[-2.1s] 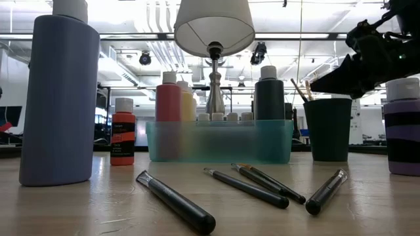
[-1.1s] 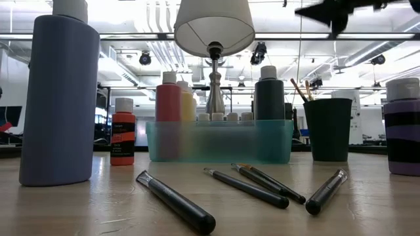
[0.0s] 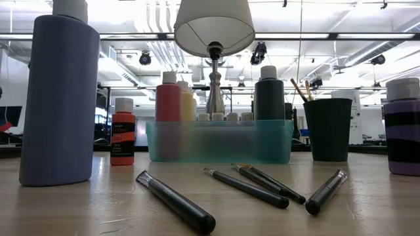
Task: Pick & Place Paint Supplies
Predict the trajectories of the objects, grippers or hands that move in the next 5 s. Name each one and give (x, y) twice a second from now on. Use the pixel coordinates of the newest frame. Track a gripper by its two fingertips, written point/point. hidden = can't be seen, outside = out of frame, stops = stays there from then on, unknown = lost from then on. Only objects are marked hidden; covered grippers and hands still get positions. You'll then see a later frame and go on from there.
robot's right gripper: outside outside outside outside outside outside outside outside/(374, 10) (375, 30)/(379, 42) (393, 58)/(395, 69) (410, 94)/(408, 101)

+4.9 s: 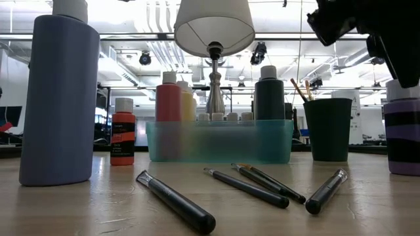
small purple paint bottle with black stripes: (406, 127) (406, 127) (404, 127) (403, 127) (402, 128) (402, 128) (400, 126) (382, 112) (300, 72) (225, 39) (207, 67)
robot's right gripper: (408, 89)/(407, 96) (410, 97)/(408, 102) (409, 99)/(407, 102) (408, 97)/(405, 100) (405, 94)/(402, 102) (396, 96)/(397, 102) (396, 95)/(395, 100) (382, 83)/(381, 89) (294, 39)/(294, 49) (230, 13)/(233, 22) (217, 51)/(220, 56)

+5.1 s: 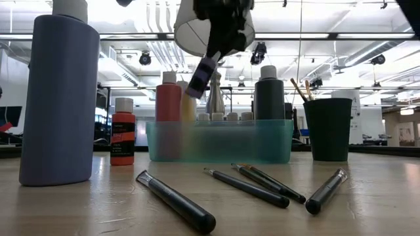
small purple paint bottle with black stripes: (203, 74) (206, 107) (204, 121) (204, 128) (203, 133) stops
robot's right gripper: (210, 57)/(213, 62) (211, 89)/(212, 91) (207, 106)/(209, 107) (205, 111)/(206, 111) (205, 115)/(206, 115) (206, 119)/(207, 119) (201, 119)/(205, 119) (203, 98)/(208, 100) (220, 64)/(224, 70) (268, 14)/(268, 26) outside

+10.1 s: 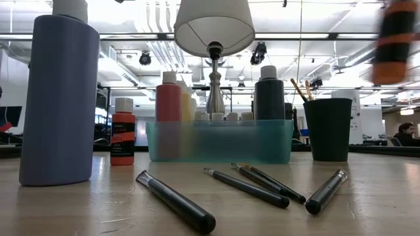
small orange paint bottle with black stripes: (396, 35) (283, 18) (247, 29) (230, 54) (226, 82) (222, 111) (216, 121) (213, 123) (217, 129) (221, 133) (223, 135)
robot's right gripper: (395, 3)/(395, 15) outside/(293, 4) (252, 10)/(255, 18) (231, 46)/(234, 51) (226, 77)/(229, 80) (223, 105)/(226, 106) (220, 102)/(222, 103) (217, 110)/(218, 111) (218, 113)/(220, 113) (226, 119)/(228, 120) (224, 121)/(225, 121)

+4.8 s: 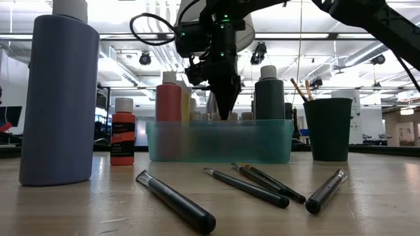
robot's left gripper: outside outside outside outside outside outside outside outside outside (112, 6)/outside (120, 46)/(115, 29)
robot's right gripper: (223, 120)/(225, 121) (223, 121)/(225, 121) (220, 113)/(223, 113) (219, 87)/(222, 89) (210, 33)/(211, 36) outside outside outside outside outside outside

